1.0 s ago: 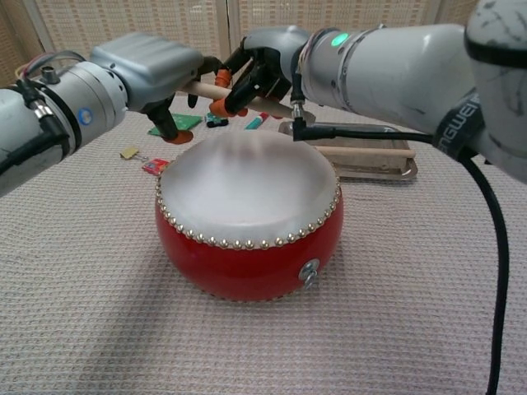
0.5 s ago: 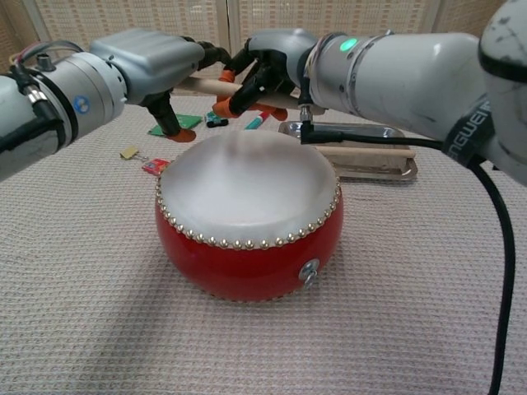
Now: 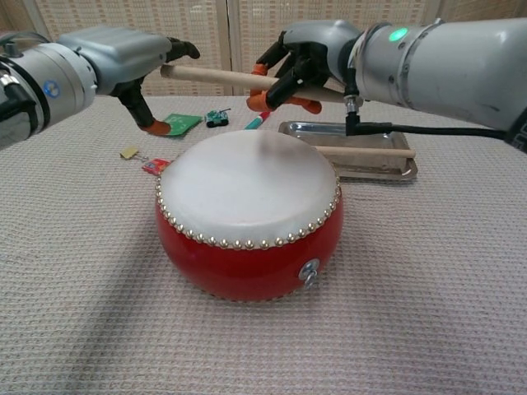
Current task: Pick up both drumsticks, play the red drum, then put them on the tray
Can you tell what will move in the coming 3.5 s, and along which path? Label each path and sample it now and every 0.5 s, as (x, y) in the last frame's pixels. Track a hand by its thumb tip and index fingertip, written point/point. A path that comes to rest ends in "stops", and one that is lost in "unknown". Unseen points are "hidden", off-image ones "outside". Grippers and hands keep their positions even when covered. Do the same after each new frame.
wooden drumstick: (261, 83) (356, 72) (389, 97) (382, 125) (365, 142) (352, 146) (348, 136) (348, 136)
wooden drumstick: (356, 151) (356, 151) (356, 151) (356, 151) (349, 155) (337, 160) (331, 162) (336, 165)
left robot hand: (168, 128)/(198, 56) (124, 121)/(149, 48) (100, 118)/(123, 43) (90, 120)/(113, 46) (86, 123)/(108, 51) (80, 126)/(102, 54) (76, 119)/(97, 46) (61, 105)/(77, 29)
right robot hand: (249, 103)/(255, 85) (337, 92)/(341, 76) (374, 115)/(376, 102) (373, 140)/(374, 127) (357, 152)/(353, 138) (344, 151)/(335, 132) (357, 132)/(342, 101) (407, 108)/(379, 56)

